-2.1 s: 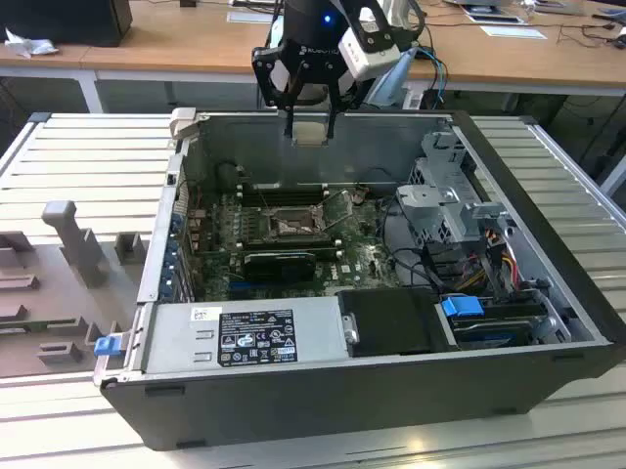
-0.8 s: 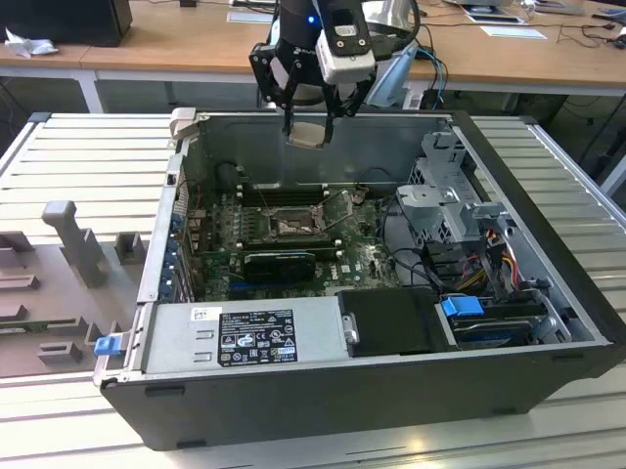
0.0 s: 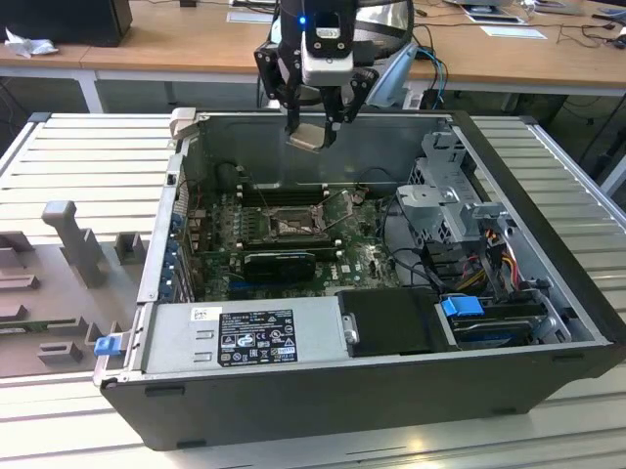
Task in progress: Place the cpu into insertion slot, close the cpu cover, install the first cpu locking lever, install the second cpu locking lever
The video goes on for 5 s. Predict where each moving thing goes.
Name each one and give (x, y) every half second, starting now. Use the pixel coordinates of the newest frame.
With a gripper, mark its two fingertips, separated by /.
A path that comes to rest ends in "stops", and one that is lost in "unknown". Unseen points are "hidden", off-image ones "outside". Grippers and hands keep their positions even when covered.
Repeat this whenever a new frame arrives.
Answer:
silver CPU chip: (308, 138) (308, 140) (309, 142) (309, 144) (307, 147) (305, 150) (305, 154) (306, 159) (307, 165) (307, 170) (306, 175)
gripper: (327, 145)/(296, 134) (328, 147)/(299, 135) (327, 151)/(301, 136) (327, 154)/(304, 137) (320, 158)/(299, 140) (318, 162)/(300, 143) (317, 166)/(302, 147) (315, 173)/(305, 152) (313, 178)/(308, 157) (311, 183)/(308, 162) (310, 189)/(307, 168)

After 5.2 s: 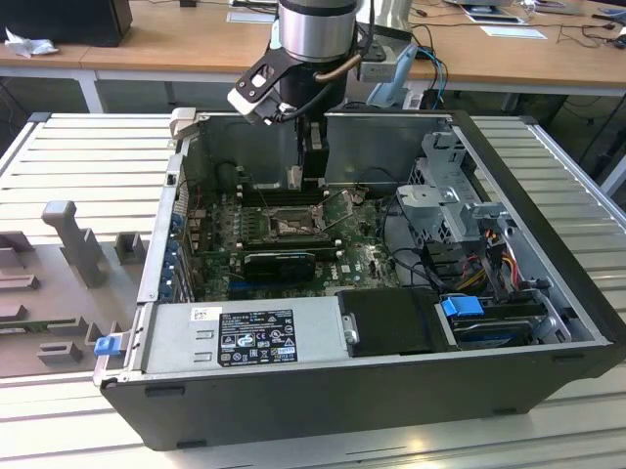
silver CPU chip: (305, 177) (304, 181) (302, 184) (299, 186) (296, 189) (294, 193) (293, 198) (293, 202) (294, 206) (294, 209) (294, 212)
gripper: (309, 192)/(306, 171) (309, 196)/(306, 175) (306, 197)/(303, 176) (302, 202)/(299, 181) (299, 202)/(296, 182) (298, 207)/(295, 186) (297, 212)/(295, 191) (297, 217)/(294, 196) (297, 221)/(294, 201) (296, 223)/(294, 203) (296, 227)/(293, 207)

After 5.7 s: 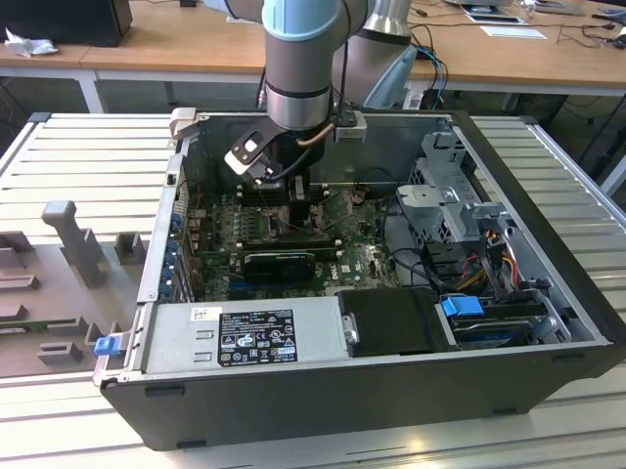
gripper: (296, 229)/(293, 209) (297, 231)/(294, 211) (296, 233)/(294, 213) (296, 234)/(294, 214) (297, 234)/(294, 211) (297, 230)/(294, 208) (296, 223)/(295, 213) (296, 217)/(296, 216) (296, 215)/(296, 214) stops

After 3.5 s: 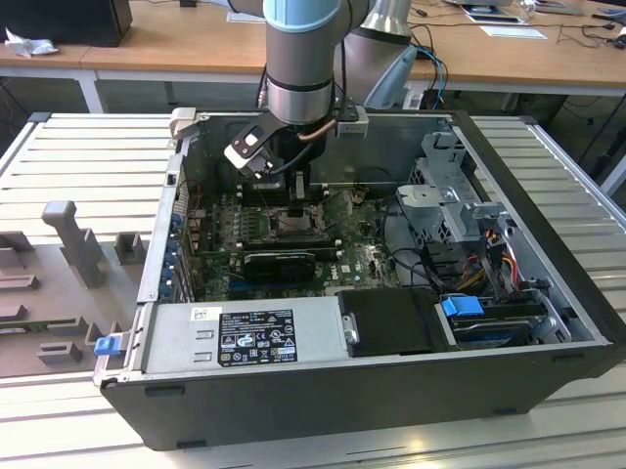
gripper: (296, 217)/(296, 216) (296, 215)/(296, 214) (299, 213)/(299, 213) (300, 213)/(300, 213) (300, 210)/(300, 210) (300, 208)/(300, 208) (302, 204)/(302, 204) (305, 199)/(305, 199) (319, 198)/(319, 198) (322, 197)/(322, 196) (328, 196)/(328, 196)

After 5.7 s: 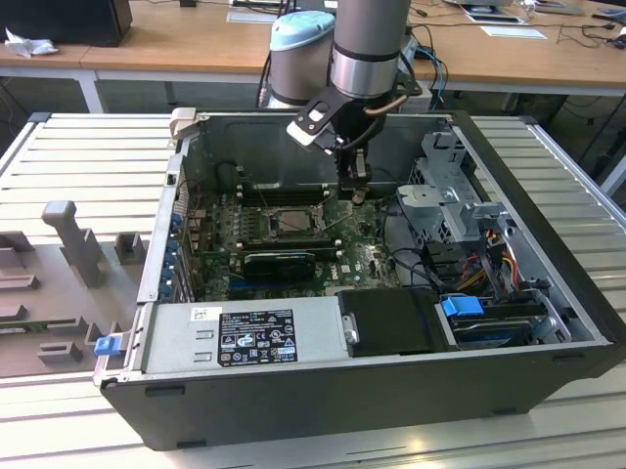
metal CPU socket cover: (335, 209) (335, 209) (335, 209) (334, 208) (331, 208) (321, 211) (312, 213) (302, 216) (296, 218) stops
gripper: (344, 199)/(344, 199) (357, 199)/(356, 199) (365, 201)/(365, 201) (360, 203)/(360, 203) (354, 203)/(354, 203) (338, 204)/(338, 203) (315, 206)/(315, 206) (311, 212)/(311, 211) (301, 212)/(301, 212) (294, 213)/(294, 213) (292, 212)/(292, 212)

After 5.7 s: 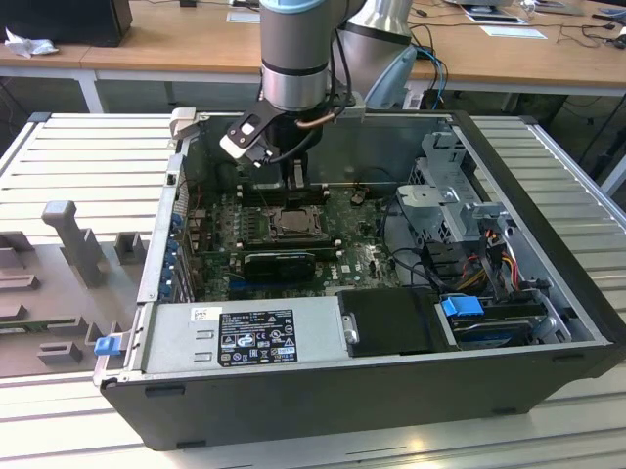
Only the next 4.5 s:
gripper: (292, 208)/(292, 208) (292, 207)/(292, 207) (293, 206)/(292, 206) (293, 204)/(293, 204) (293, 203)/(293, 203) (293, 201)/(293, 201) (293, 196)/(293, 196) (293, 191)/(293, 191) stops

